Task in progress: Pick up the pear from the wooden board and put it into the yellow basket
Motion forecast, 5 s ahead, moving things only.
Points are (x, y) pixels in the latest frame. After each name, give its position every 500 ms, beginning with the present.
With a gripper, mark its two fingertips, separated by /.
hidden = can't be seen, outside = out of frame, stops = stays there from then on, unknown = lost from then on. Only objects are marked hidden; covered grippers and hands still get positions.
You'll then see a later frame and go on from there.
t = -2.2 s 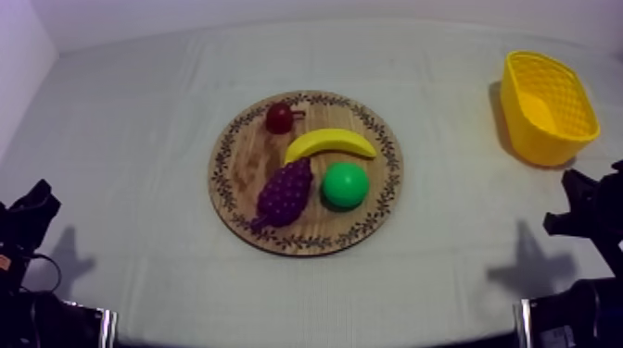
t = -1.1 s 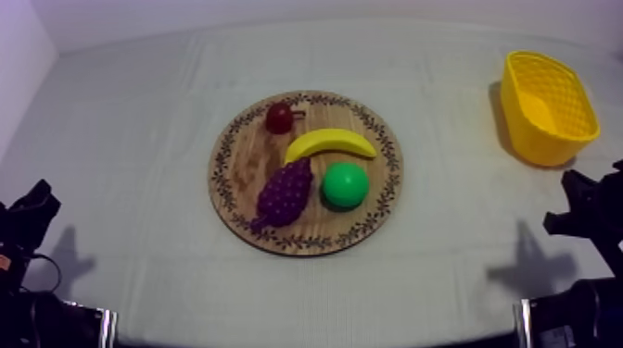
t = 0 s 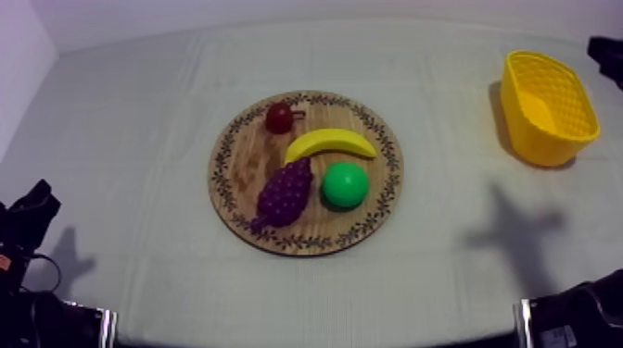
green toy pear: (345, 185) (345, 185) (345, 185) (345, 185) (345, 185) (345, 185) (344, 184) (342, 181) (340, 181) (355, 141) (462, 49)
robot's right gripper: (587, 42)/(587, 42) (486, 23)/(487, 23) (399, 161)/(411, 129) (382, 194)/(410, 135) (369, 196)/(399, 140) (343, 199)/(373, 147) (332, 195)/(363, 147) (330, 201)/(359, 154) (328, 200)/(349, 164) (334, 189)/(355, 154) (420, 28)/(459, 10)

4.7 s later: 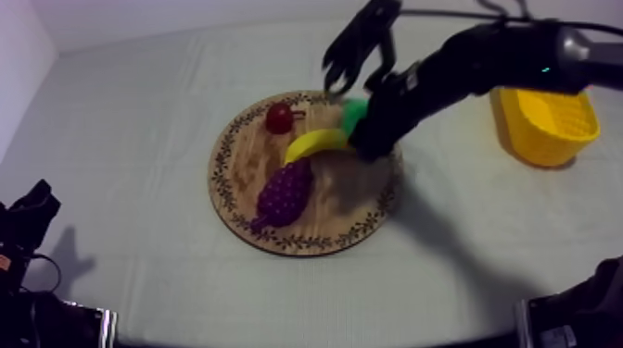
green toy pear: (363, 121) (528, 2) (567, 64) (562, 79) (556, 93) (541, 106) (540, 114) (542, 113) (535, 108) stops
robot's right gripper: (347, 142)/(374, 110) (489, 1)/outside (532, 58)/(569, 70) (524, 83)/(561, 89) (522, 88)/(559, 94) (522, 86)/(567, 96) (529, 86)/(556, 90) (550, 77)/(551, 77) (587, 106)/(588, 106) (595, 143)/(596, 142) (579, 172)/(579, 172)

